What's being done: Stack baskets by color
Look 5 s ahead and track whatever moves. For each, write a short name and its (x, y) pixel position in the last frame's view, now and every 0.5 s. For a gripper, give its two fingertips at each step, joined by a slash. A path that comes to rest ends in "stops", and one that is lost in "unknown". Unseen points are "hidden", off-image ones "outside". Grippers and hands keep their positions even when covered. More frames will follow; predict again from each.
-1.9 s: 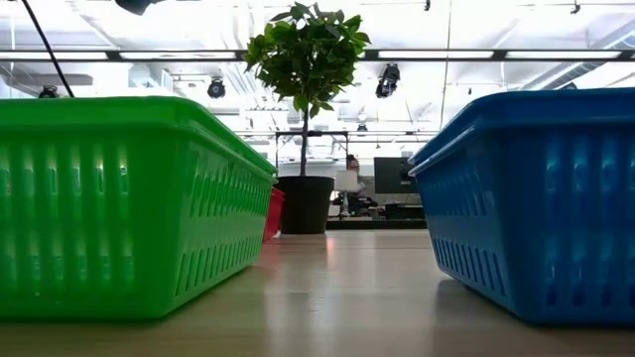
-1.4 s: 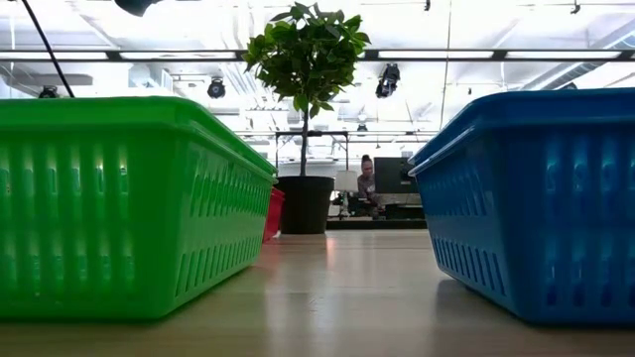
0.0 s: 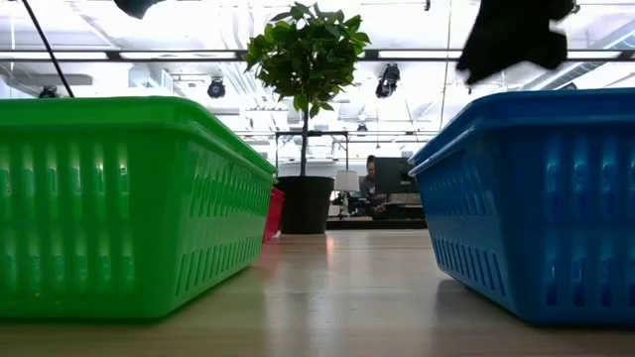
green plastic basket: hidden hidden hidden hidden hidden (451, 155) (440, 144) (387, 120) (311, 91) (236, 63) (205, 57)
right gripper: (468, 83)/(457, 68) (490, 144)/(472, 136) (489, 185)/(469, 180) (480, 202)/(464, 196) (475, 210)/(468, 206) (460, 171)/(456, 167) (439, 135)/(437, 129) (395, 110)/(394, 103) (338, 87)/(339, 77) (281, 64)/(284, 52) (258, 56)/(262, 44)

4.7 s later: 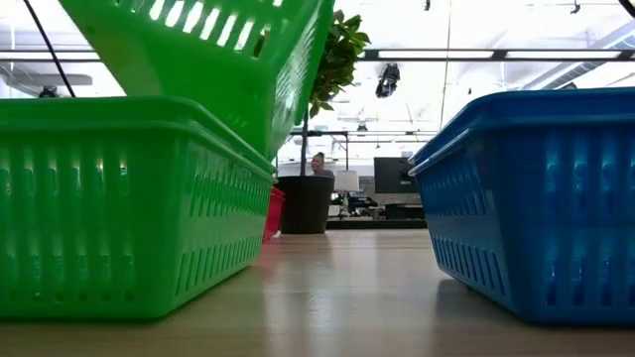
green plastic basket: (206, 52) (203, 61) (200, 70) (193, 74) (181, 72) (168, 69) (156, 70) (144, 77) (131, 83) (122, 94) (122, 137)
right gripper: (258, 55)/(262, 42) (258, 57)/(262, 46) (258, 60)/(262, 51) (263, 67)/(266, 59) (276, 79)/(275, 71) (288, 92)/(284, 84) (289, 88)/(283, 80) (274, 60)/(267, 52) (258, 32)/(251, 25) (238, 34)/(226, 23) (239, 46)/(226, 33)

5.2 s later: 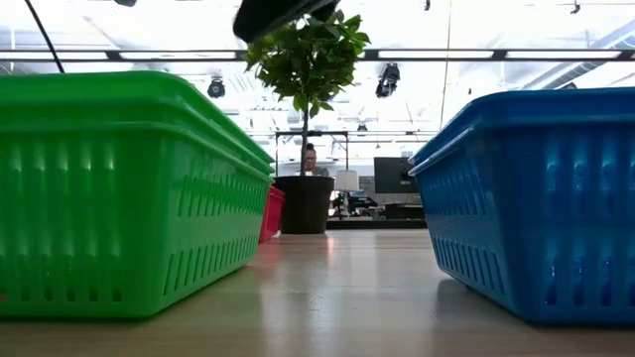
left gripper: (131, 5)/(122, 3) (133, 20)/(124, 17) (154, 27)/(126, 37) (232, 11)/(125, 70) (235, 34)/(110, 83) (185, 98)/(83, 115) (123, 148)/(40, 150) (69, 178)/(8, 178) outside outside outside
right gripper: (247, 42)/(235, 30) (334, 78)/(335, 53) (414, 106)/(423, 71) (461, 102)/(458, 73) (470, 107)/(466, 77) (474, 116)/(470, 87) (476, 121)/(471, 92) stops

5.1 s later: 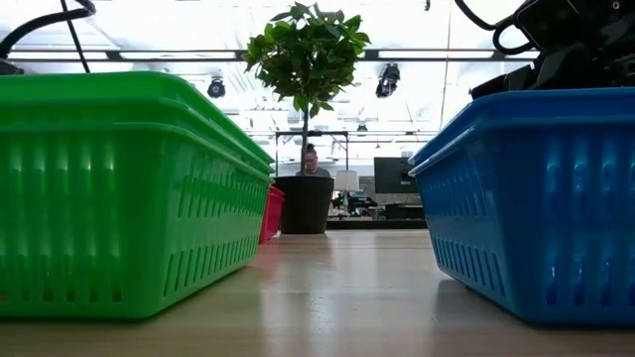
red plastic basket: hidden hidden (58, 48) (159, 49) (245, 85) (242, 147) (240, 175) (240, 181) (242, 202) (243, 207) (243, 207)
left gripper: outside outside outside outside (256, 62)/(252, 57) (248, 138)/(244, 133) (244, 164)/(240, 159) (244, 173)/(240, 169) (241, 165)/(243, 161) (266, 142)/(265, 137) (290, 154)/(285, 150)
right gripper: (476, 121)/(471, 92) (476, 117)/(472, 90) (490, 59)/(484, 93) (496, 59)/(492, 92) (497, 65)/(493, 96) (499, 73)/(494, 99) (499, 75)/(494, 101) (499, 75)/(494, 101) (501, 78)/(495, 103) (501, 83)/(496, 106) (501, 85)/(496, 107)

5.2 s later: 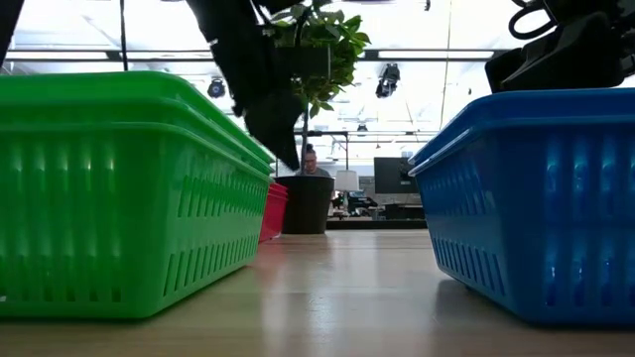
blue plastic basket: hidden hidden hidden hidden hidden hidden hidden hidden (609, 94) (554, 40) (533, 36)
left gripper: (297, 170)/(292, 167) (352, 25)/(343, 30) outside outside outside outside outside outside outside outside outside
right gripper: (501, 85)/(496, 107) (500, 83)/(495, 99) (529, 76)/(512, 81) (595, 69)/(531, 39) outside outside outside outside outside outside outside

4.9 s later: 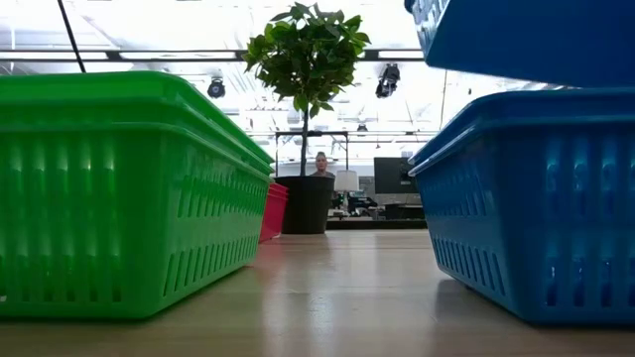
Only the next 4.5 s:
blue plastic basket: (534, 34) (528, 48) (530, 61) (534, 74) (537, 82) stops

